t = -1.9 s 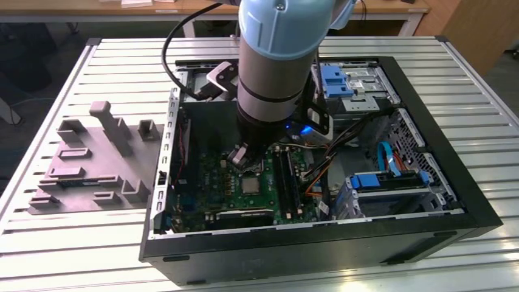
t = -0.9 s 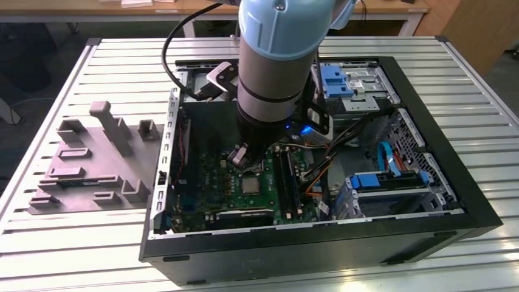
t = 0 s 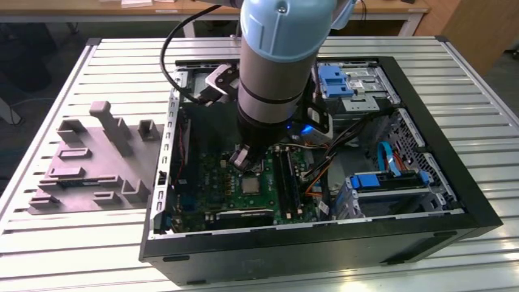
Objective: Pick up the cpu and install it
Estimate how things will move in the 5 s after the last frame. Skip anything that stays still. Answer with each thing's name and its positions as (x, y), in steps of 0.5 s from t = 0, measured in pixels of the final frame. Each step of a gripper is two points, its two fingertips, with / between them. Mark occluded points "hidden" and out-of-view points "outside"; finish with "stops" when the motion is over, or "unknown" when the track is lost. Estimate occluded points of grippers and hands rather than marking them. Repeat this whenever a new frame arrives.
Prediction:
gripper: (259, 164)/(258, 165) (264, 162)/(264, 163) (265, 160)/(265, 160) (266, 160)/(266, 160) (268, 157)/(268, 157) (270, 154)/(270, 154) (271, 152)/(270, 153) (271, 149)/(271, 149) stops

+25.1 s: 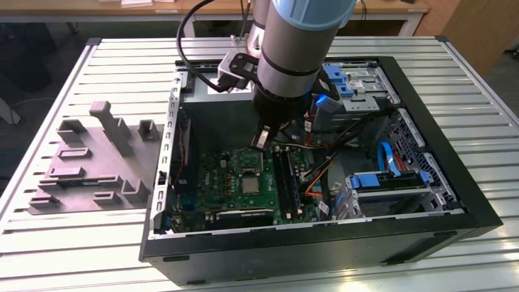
metal CPU socket retention bracket: (249, 163) (249, 164) (249, 165) (249, 166) (249, 169) (249, 171) (249, 175) (251, 186) stops
gripper: (267, 148)/(267, 148) (267, 150)/(267, 150) (267, 152)/(267, 152) (267, 153)/(267, 154) (267, 155)/(267, 155) (267, 157)/(267, 158) (267, 160)/(267, 160) (267, 162)/(267, 163) stops

